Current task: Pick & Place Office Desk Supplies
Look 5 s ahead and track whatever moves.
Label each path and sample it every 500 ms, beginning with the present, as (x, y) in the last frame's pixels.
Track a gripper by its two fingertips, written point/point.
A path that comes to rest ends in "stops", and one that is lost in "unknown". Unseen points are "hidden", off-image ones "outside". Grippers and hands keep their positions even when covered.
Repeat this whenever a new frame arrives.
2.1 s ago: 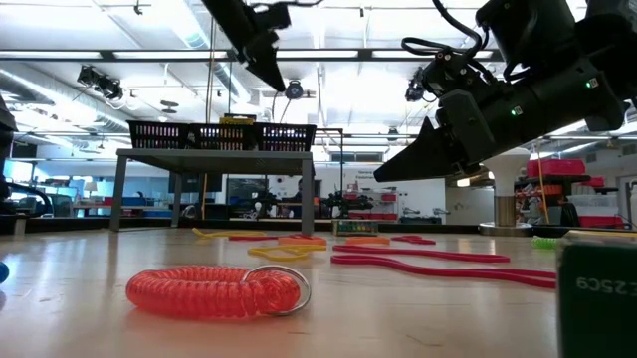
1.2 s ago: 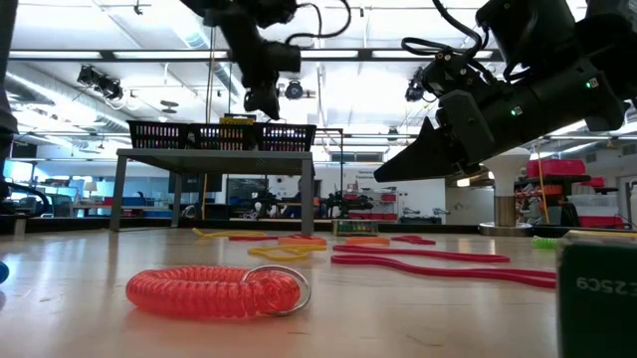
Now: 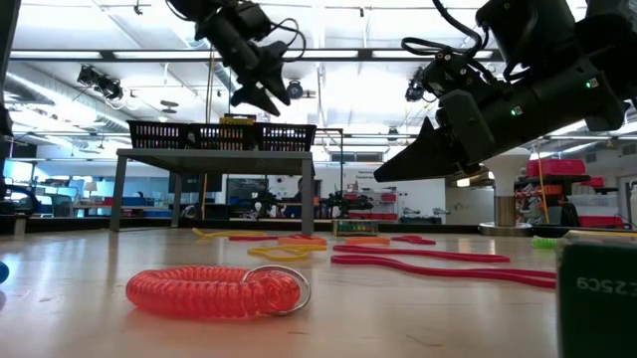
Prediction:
Crayola crayon box: (635, 290) (635, 290) (635, 290) (635, 290) (635, 290) (635, 290) (631, 289) (586, 276) (552, 266) (548, 266) (533, 272)
long pink rubber band: (456, 271) (456, 271) (456, 271) (456, 271) (456, 271) (456, 271) (456, 271) (456, 271) (456, 271) (456, 271) (431, 264)
robot's left gripper: (280, 112)/(290, 102) (294, 95)/(296, 90) (283, 74)/(283, 74) (259, 96)/(259, 95) (259, 97)/(258, 97) (259, 103)/(259, 102) (259, 105)/(259, 105) (259, 108)/(259, 107) (252, 118)/(252, 117) (250, 125)/(249, 123) (247, 131)/(246, 130)
robot's right gripper: (376, 177)/(377, 177) (376, 177)/(377, 177) (376, 177)/(377, 177) (372, 152)/(372, 153) (519, 110)/(519, 122) outside outside (527, 105)/(527, 105) (526, 152)/(525, 153) (502, 228)/(496, 230) (518, 249)/(508, 263)

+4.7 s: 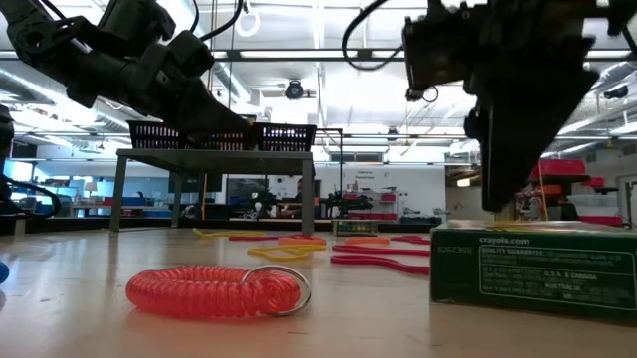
Crayola crayon box: (545, 266) (526, 275) (553, 265) (492, 226) (443, 209) (424, 199) (412, 190) (400, 186) (394, 176) (386, 151) (288, 124)
long pink rubber band: (456, 271) (418, 260) (448, 269) (454, 271) (454, 271) (454, 271) (446, 269) (437, 267) stops
robot's left gripper: (248, 127)/(248, 126) (246, 132)/(246, 131) (247, 131)/(246, 130) (275, 142)/(269, 126) (360, 193)/(361, 141) (394, 189)/(396, 152) (392, 183)/(391, 174) (373, 185)/(372, 183) (373, 181)/(372, 180) (334, 112)/(322, 102) (207, 111)/(200, 105)
robot's right gripper: (499, 203)/(492, 211) (507, 247)/(499, 265) (505, 223)/(505, 223) (469, 163)/(469, 163) (446, 146)/(446, 146) (430, 128)/(430, 128) (414, 17)/(414, 47) (433, 105)/(428, 130) (416, 143)/(415, 153) (411, 115)/(408, 127) (301, 75)/(305, 86)

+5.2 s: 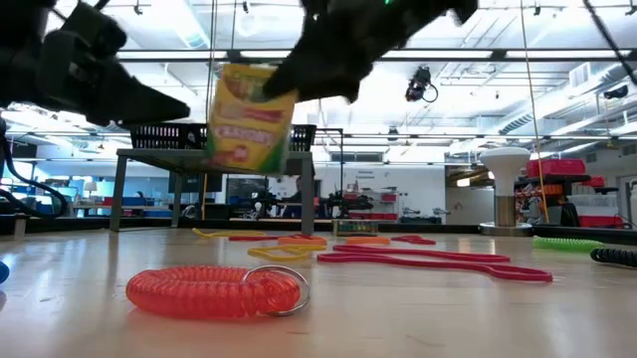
Crayola crayon box: (251, 115) (225, 171) (214, 191) (216, 194) (216, 194) (216, 194) (217, 194) (216, 167) (209, 70) (230, 94) (233, 120)
robot's left gripper: (188, 111)/(185, 108) (185, 99)/(184, 97) (185, 100)/(183, 97) (194, 87)/(192, 83) (211, 88)/(210, 88) (231, 133)/(220, 129) (232, 174)/(215, 175) (228, 166)/(221, 166) (220, 49)/(214, 45) (237, 93)/(235, 92) (240, 120)/(236, 119)
robot's right gripper: (270, 93)/(275, 101) (230, 169)/(235, 172) (226, 169)/(233, 174) (224, 119)/(238, 127) (317, 130)/(317, 131) (357, 139)/(357, 139) (353, 130)/(353, 130) (352, 129)/(352, 129) stops

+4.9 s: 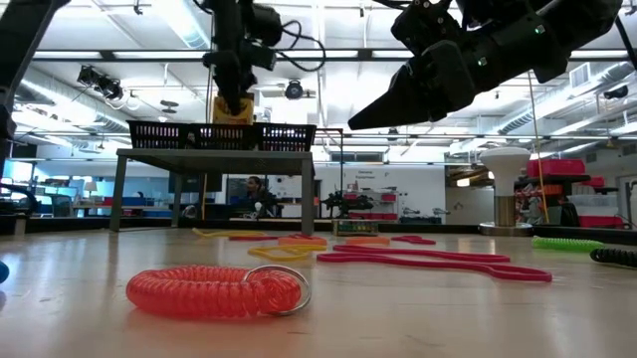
red rubber band: (257, 238) (257, 238) (257, 238) (257, 238) (257, 238) (257, 238) (257, 238) (257, 238) (257, 238) (258, 226) (266, 170)
robot's left gripper: (238, 116)/(235, 115) (240, 126)/(236, 126) (238, 127)/(234, 126) (238, 116)/(234, 117) (240, 113)/(237, 115) (234, 85)/(233, 86) (256, 70)/(256, 70) (237, 167)/(237, 167) (267, 213)/(268, 218) (273, 242)/(274, 245) (265, 184)/(265, 184)
robot's right gripper: (350, 125)/(350, 125) (350, 125)/(350, 125) (351, 124)/(351, 125) (351, 124)/(351, 125) (349, 124)/(349, 124) (346, 115)/(346, 116) (365, 141)/(365, 141) (393, 146)/(393, 146) (390, 135)/(390, 135) stops

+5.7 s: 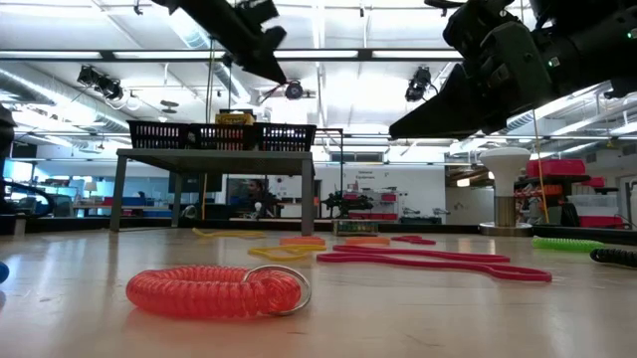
red rubber band: (278, 91) (282, 132) hidden hidden hidden hidden hidden hidden hidden hidden hidden
pink rubber band: (413, 240) (413, 240) (413, 240) (413, 240) (413, 240) (413, 240) (413, 240) (413, 240) (413, 240) (406, 231) (382, 155)
robot's left gripper: (285, 81)/(285, 81) (288, 122)/(290, 123) (277, 95)/(283, 94) (266, 76)/(265, 76) (243, 116)/(243, 116) (245, 120)/(245, 119) (221, 117)/(220, 116) (218, 131)/(218, 130) (218, 130)/(218, 130) (219, 130)/(219, 129) (228, 124)/(228, 124)
robot's right gripper: (392, 132)/(392, 132) (392, 132)/(392, 132) (393, 133)/(393, 133) (395, 146)/(395, 147) (400, 180)/(405, 180) (380, 229)/(391, 230) (372, 239)/(374, 239) (370, 226)/(379, 226) (402, 240)/(419, 237) (407, 240)/(408, 240) (382, 142)/(383, 142)

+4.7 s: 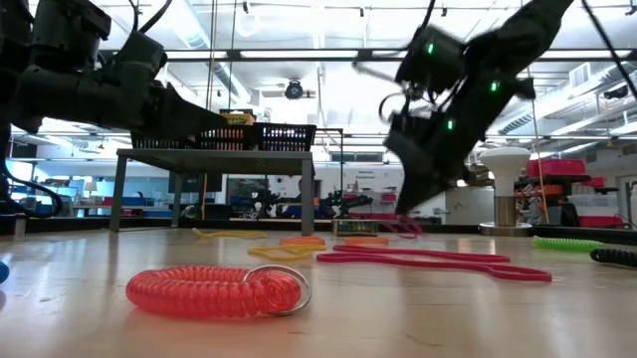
pink rubber band: (402, 226) (364, 123) (312, 95) (292, 124) hidden hidden hidden hidden hidden hidden hidden
robot's left gripper: (227, 123)/(227, 123) (227, 125)/(227, 124) (229, 123)/(229, 123) (229, 123)/(229, 123) (229, 124)/(229, 124) (229, 131)/(229, 130) (238, 131)/(238, 130) (238, 121)/(238, 121) (242, 141)/(242, 141) (155, 112)/(154, 112) (37, 118)/(33, 118)
robot's right gripper: (399, 214)/(399, 214) (353, 89)/(353, 90) (306, 85)/(306, 85) (290, 116)/(291, 116) (284, 98)/(295, 103) (320, 104)/(320, 104) (376, 114)/(376, 114) (397, 112)/(397, 113) stops

